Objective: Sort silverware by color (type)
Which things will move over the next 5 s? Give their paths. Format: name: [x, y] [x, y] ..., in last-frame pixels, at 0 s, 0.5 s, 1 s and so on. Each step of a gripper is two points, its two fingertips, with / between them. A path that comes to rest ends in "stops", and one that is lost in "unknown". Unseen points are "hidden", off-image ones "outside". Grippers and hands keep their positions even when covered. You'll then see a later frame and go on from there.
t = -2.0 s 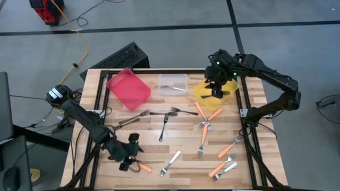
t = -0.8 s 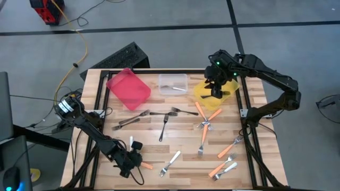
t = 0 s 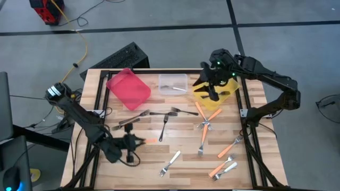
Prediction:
orange-handled fork: [143, 142] [145, 133] [148, 125] [149, 121] [149, 120] [149, 120] [150, 120] [151, 120] [151, 115] [149, 95] [142, 85]
robot's left gripper: [146, 141]/[146, 142] [143, 126]/[143, 128] [153, 124]/[153, 125] [153, 117]/[153, 119] [153, 118]/[153, 119] [154, 117]/[154, 119] [154, 118]/[154, 120] [153, 114]/[154, 119] [145, 106]/[147, 114] [138, 105]/[139, 112] [137, 106]/[137, 113]
robot's right gripper: [195, 92]/[193, 87] [176, 101]/[174, 94] [176, 115]/[175, 109] [165, 121]/[163, 110] [157, 125]/[154, 113] [152, 128]/[149, 117] [151, 122]/[150, 119] [152, 122]/[151, 119] [153, 115]/[153, 112] [151, 92]/[152, 89] [140, 81]/[141, 79]

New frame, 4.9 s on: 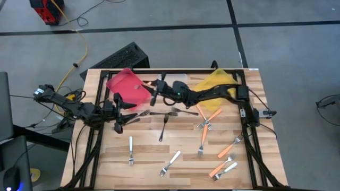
orange-handled fork: [143, 85] [136, 85] [130, 85] [130, 87] [131, 88] stops
robot's right gripper: [142, 83]/[143, 81] [132, 80]/[133, 77] [129, 83]/[131, 81] [129, 86]/[133, 80] [130, 90]/[133, 83] [132, 93]/[135, 84] [137, 93]/[139, 83] [139, 93]/[140, 84] [146, 89]/[146, 78] [174, 76]/[173, 65] [212, 79]/[214, 68]

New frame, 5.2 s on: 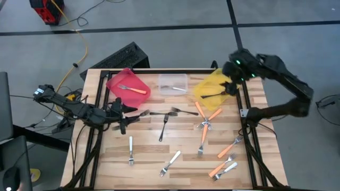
robot's left gripper: [138, 109]/[139, 116] [139, 114]/[142, 120] [139, 120]/[142, 126] [139, 121]/[142, 127] [141, 123]/[144, 129] [145, 122]/[147, 128] [144, 116]/[146, 123] [139, 115]/[141, 121] [134, 118]/[137, 124] [130, 121]/[133, 126] [127, 122]/[130, 127]
robot's right gripper: [221, 85]/[224, 75] [216, 100]/[219, 90] [209, 107]/[211, 97] [198, 106]/[199, 95] [195, 105]/[196, 93] [197, 106]/[196, 94] [215, 104]/[214, 91] [223, 103]/[222, 92] [220, 106]/[219, 95] stops

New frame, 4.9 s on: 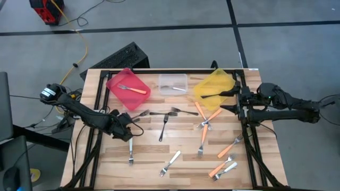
black fork: [126, 124] [126, 124] [126, 124] [126, 124] [126, 124] [126, 124] [130, 121] [137, 118] [144, 114] [159, 102] [182, 95]
robot's left gripper: [127, 121]/[130, 127] [126, 121]/[129, 126] [125, 121]/[128, 126] [125, 119]/[127, 124] [124, 121]/[127, 127] [124, 123]/[126, 127] [126, 125]/[126, 125] [132, 121]/[132, 121] [143, 115]/[143, 115] [159, 103]/[159, 103] [182, 95]/[182, 95]

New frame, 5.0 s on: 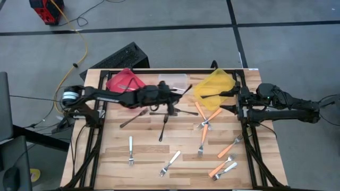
black fork: [182, 95] [192, 94] [192, 94] [193, 95] [194, 95] [202, 85] [214, 84] [214, 86] stops
robot's left gripper: [182, 95]/[182, 95] [192, 93]/[192, 93] [193, 95]/[193, 95] [193, 96]/[193, 96] [193, 96]/[193, 96] [191, 97]/[192, 103] [189, 102]/[190, 109] [189, 105]/[190, 112] stops
robot's right gripper: [219, 106]/[219, 95] [211, 98]/[213, 87] [196, 96]/[198, 85] [192, 98]/[193, 88] [193, 92]/[193, 91] [200, 83]/[201, 82] [210, 80]/[211, 80] [209, 84]/[210, 83] [212, 85]/[212, 85] stops

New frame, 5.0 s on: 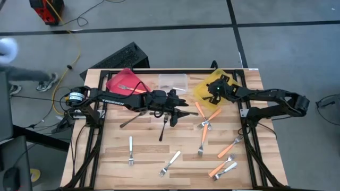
robot's left gripper: [188, 106]/[189, 114] [188, 106]/[189, 114] [173, 118]/[173, 126] [152, 142]/[154, 150] [158, 129]/[160, 137] [160, 130]/[161, 138] [155, 129]/[157, 137] [155, 127]/[156, 136] stops
robot's right gripper: [212, 88]/[213, 86] [211, 88]/[212, 86] [209, 81]/[212, 75] [211, 80]/[215, 74] [209, 87]/[213, 81] [208, 124]/[208, 117] [223, 146]/[223, 139] [228, 155]/[226, 147] [226, 154]/[224, 146] [226, 154]/[224, 147] [223, 152]/[222, 148]

